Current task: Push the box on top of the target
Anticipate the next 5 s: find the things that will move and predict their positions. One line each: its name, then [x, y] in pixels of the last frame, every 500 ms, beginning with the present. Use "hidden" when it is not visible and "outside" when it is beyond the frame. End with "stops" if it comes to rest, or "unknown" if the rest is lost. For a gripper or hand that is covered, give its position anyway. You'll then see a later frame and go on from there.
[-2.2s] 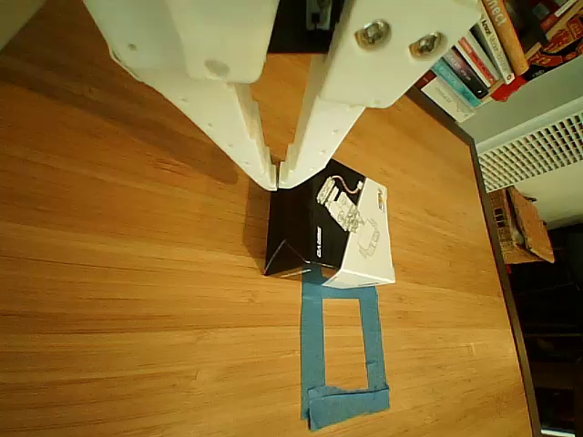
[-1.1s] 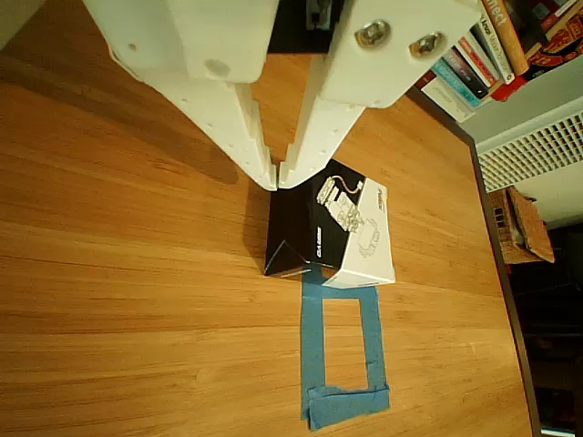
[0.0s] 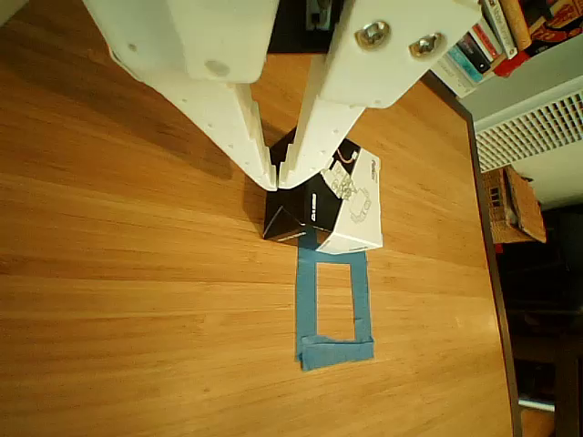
black and white servo box: [321, 192] [311, 186] [306, 183] [332, 207] [324, 275] [288, 303] [281, 280] [280, 262] [280, 258] [317, 258] [342, 270]

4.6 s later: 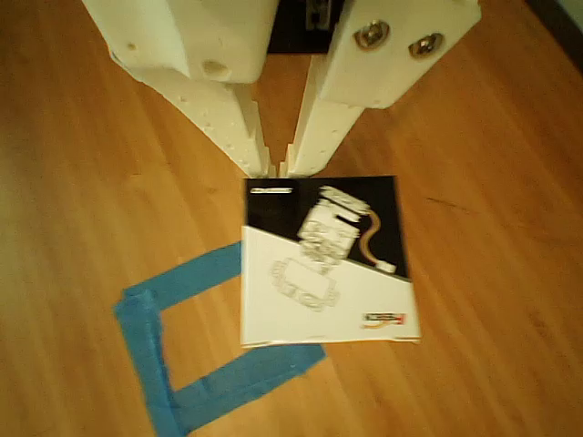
black and white servo box: [326, 258] [346, 273] [359, 290] [337, 307] [286, 299] [235, 291] [196, 280] [208, 258] [219, 251] [230, 248] [237, 245]

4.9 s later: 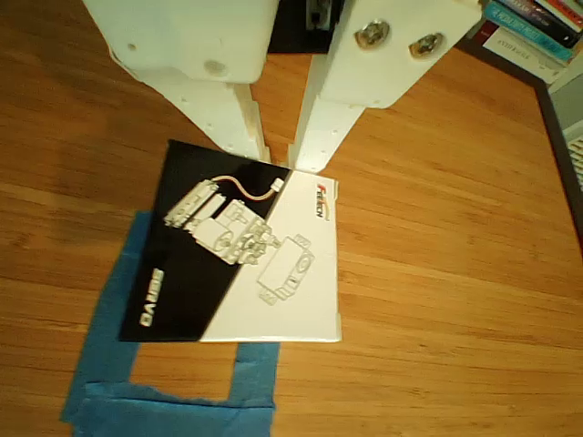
black and white servo box: [239, 246] [228, 242] [223, 242] [219, 243] [218, 244] [219, 244] [220, 245] [227, 250] [240, 266] [254, 283] [278, 299]

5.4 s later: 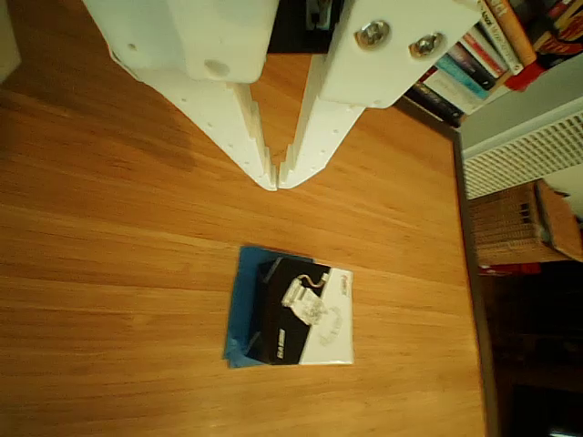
black and white servo box: [302, 311] [305, 325] [321, 337] [346, 343] [379, 350] [373, 347] [365, 336] [365, 346] [359, 373] [357, 388] [359, 385]

